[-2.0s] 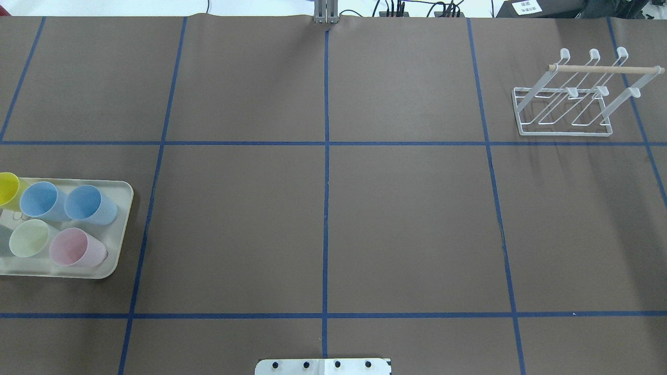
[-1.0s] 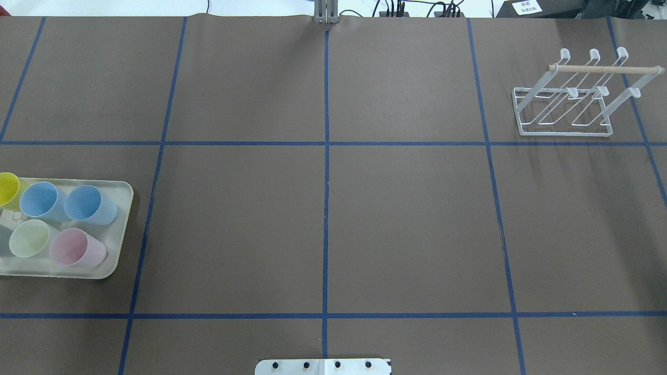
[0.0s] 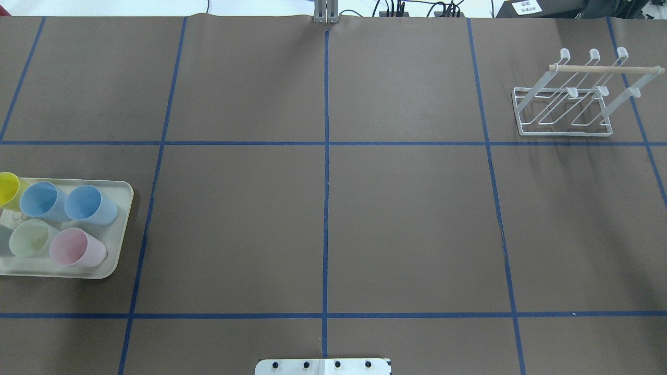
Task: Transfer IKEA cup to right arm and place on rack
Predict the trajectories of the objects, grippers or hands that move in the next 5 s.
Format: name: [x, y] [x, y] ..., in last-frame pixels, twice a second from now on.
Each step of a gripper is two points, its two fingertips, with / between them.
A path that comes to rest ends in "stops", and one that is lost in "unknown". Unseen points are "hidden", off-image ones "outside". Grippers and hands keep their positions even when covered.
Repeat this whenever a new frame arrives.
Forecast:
yellow cup: [12, 193] [12, 193] [12, 193] [12, 194] [10, 195] [12, 179] [15, 155] [40, 122] [68, 87] [111, 58] [165, 64]
robot's left gripper: outside outside outside outside outside outside outside [7, 125]/[8, 125] [36, 93]/[36, 92] [79, 65]/[80, 64] [139, 74]/[140, 74]
robot's right gripper: outside outside [666, 165]/outside [666, 165]/outside [666, 165]/outside [662, 159]/outside [639, 153]/outside [577, 133]/[604, 115] [501, 102]/[527, 77] [416, 94]/[444, 64] [346, 120]/[371, 80]

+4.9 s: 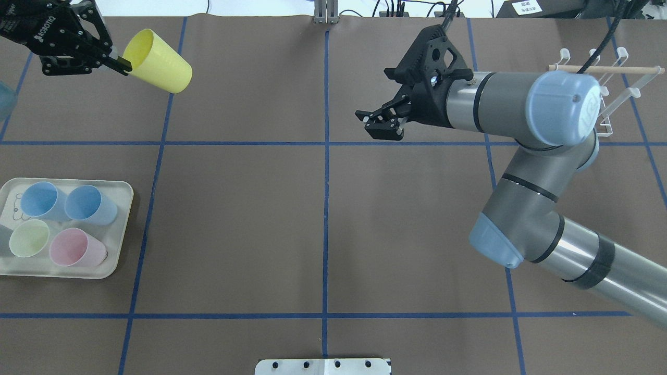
yellow cup: [158, 61] [184, 73] [216, 87] [256, 107] [262, 110] [265, 111] [266, 112] [267, 114] [274, 113] [296, 102] [328, 89]
robot's left gripper: [128, 70]/[129, 70] [156, 82]/[156, 81] [185, 97]/[186, 96] [228, 118]/[228, 117] [236, 121]/[236, 120] [237, 122]/[237, 122] [237, 123]/[238, 122] [238, 123]/[238, 122] [226, 125]/[249, 100] [186, 110]/[222, 66] [135, 99]/[166, 66]
robot's right gripper: [360, 114]/[386, 75] [308, 137]/[335, 94] [267, 144]/[298, 102] [257, 143]/[290, 101] [256, 143]/[289, 101] [256, 140]/[289, 97] [256, 139]/[286, 99] [258, 137]/[281, 106] [265, 139]/[287, 108] [279, 134]/[302, 103] [323, 115]/[345, 87]

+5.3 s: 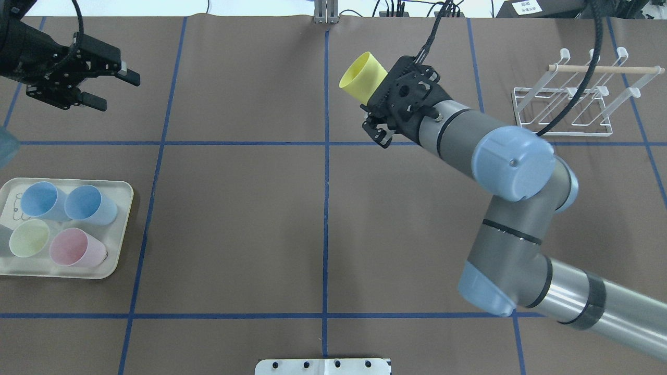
yellow cup: [366, 79] [471, 63] [534, 63] [591, 65] [643, 67] [644, 72] [637, 75] [629, 79] [623, 80] [619, 79] [610, 83]
robot's left gripper: [108, 105]/[138, 83] [36, 106]/[69, 98] [9, 109]/[43, 105] [8, 112]/[42, 108] [8, 114]/[42, 110] [6, 117]/[41, 112] stops
robot's right gripper: [366, 107]/[386, 79] [466, 91]/[482, 61] [555, 88]/[563, 55] [619, 81]/[611, 52] outside/[653, 37] outside/[651, 40] outside/[639, 49] [659, 70]/[627, 57] [651, 70]/[620, 57] [646, 69]/[615, 56] [645, 69]/[614, 57]

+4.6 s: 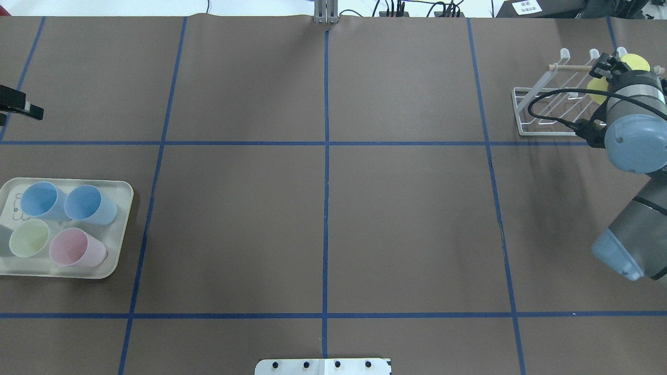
yellow cup: [618, 79] [609, 84] [599, 89] [589, 94] [589, 100] [590, 105] stops
robot's left gripper: [7, 120]/[41, 115] [7, 120]/[41, 115] [7, 120]/[41, 116] [7, 120]/[41, 116] [7, 121]/[41, 116] [6, 119]/[40, 115] outside/[33, 125] outside/[11, 160] outside/[21, 192] [1, 194]/[37, 202] [17, 200]/[32, 203]
robot's right gripper: [645, 69]/[614, 57] [645, 70]/[614, 57] [645, 70]/[614, 58] [650, 73]/[607, 56] [648, 70]/[606, 51] [625, 84]/[601, 51] [595, 111]/[600, 66] [561, 122]/[589, 83] [541, 132]/[573, 102] [540, 136]/[571, 106] [541, 137]/[572, 108]

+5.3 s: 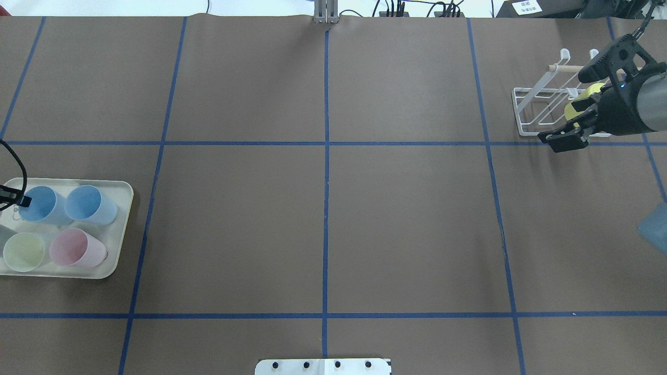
light blue cup: [45, 206] [37, 180] [42, 130] [82, 93] [127, 60] [164, 55] [210, 53] [246, 52] [260, 67] [267, 77] [274, 88]
robot's left gripper: [26, 202]/[27, 202] [15, 180]/[15, 180] [8, 129]/[9, 129] [54, 96]/[55, 96] [94, 70]/[95, 69] [133, 67]/[133, 66] [181, 69]/[182, 68] [217, 68]/[218, 67] [232, 83]/[232, 82] [238, 92]/[238, 91] [245, 103]/[245, 102]
robot's right gripper: [541, 138]/[572, 108] [533, 136]/[562, 106] [505, 125]/[533, 93] [452, 104]/[477, 68] [414, 111]/[436, 71] [354, 129]/[374, 84] [298, 141]/[323, 93] [277, 147]/[305, 97] [272, 145]/[302, 95] [274, 140]/[304, 90] [275, 137]/[306, 88]

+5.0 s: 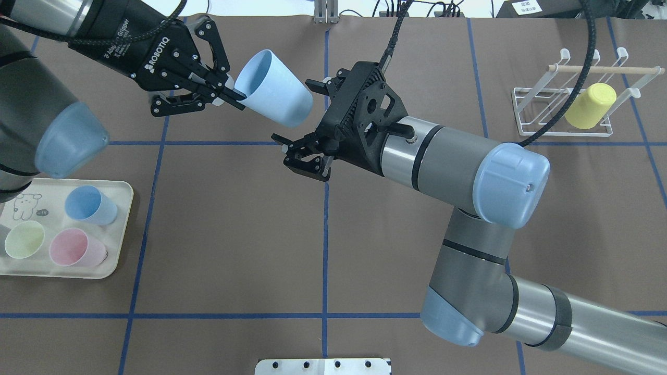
light blue cup: [274, 89] [277, 92] [278, 94] [280, 94] [283, 94] [284, 95] [285, 95] [287, 94] [289, 94] [294, 95] [310, 90]
robot's left gripper: [245, 104]/[245, 102] [248, 108]/[249, 107] [249, 109]/[250, 108] [251, 109]/[252, 107] [254, 112]/[255, 111] [256, 114]/[257, 113] [257, 113]/[257, 112] [257, 113]/[258, 112] [253, 120]/[270, 97] [228, 116]/[267, 62] [200, 102]/[238, 55]
robot's right gripper: [275, 137]/[306, 88] [275, 135]/[306, 85] [276, 136]/[305, 84] [277, 136]/[303, 85] [278, 126]/[299, 86] [279, 126]/[301, 85] [281, 126]/[302, 86] [281, 127]/[302, 86] [285, 124]/[305, 88] [291, 125]/[311, 90] [308, 120]/[329, 90]

